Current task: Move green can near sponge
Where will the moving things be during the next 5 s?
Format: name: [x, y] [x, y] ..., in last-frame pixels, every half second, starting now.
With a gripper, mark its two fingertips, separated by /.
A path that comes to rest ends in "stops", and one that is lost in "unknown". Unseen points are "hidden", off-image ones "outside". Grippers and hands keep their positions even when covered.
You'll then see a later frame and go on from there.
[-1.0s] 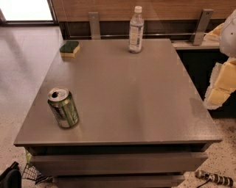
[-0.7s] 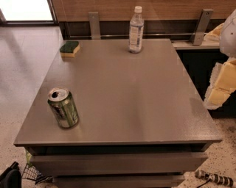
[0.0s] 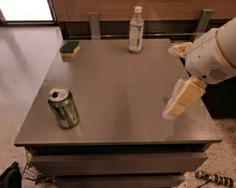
robot gripper: [166, 116]/[170, 50] [128, 117]/[136, 58] [103, 117]/[114, 64] [100, 119]/[112, 66] [93, 122]/[105, 69] [79, 124]/[91, 73] [66, 127]/[79, 74] [51, 125]/[65, 84] [47, 117]/[59, 92] [46, 115]/[58, 93] [46, 116]/[57, 94]

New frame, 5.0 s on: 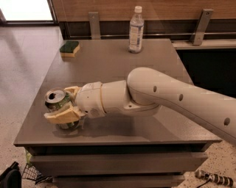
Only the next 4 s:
green soda can: [61, 109] [71, 89] [81, 72] [89, 57] [100, 45] [97, 45] [90, 44] stops
robot gripper: [46, 116]/[57, 94] [57, 92]/[67, 76] [68, 70]/[77, 59] [77, 55]/[85, 46] [88, 43]/[96, 36] [87, 44]/[93, 36] [81, 47]/[87, 38] stops

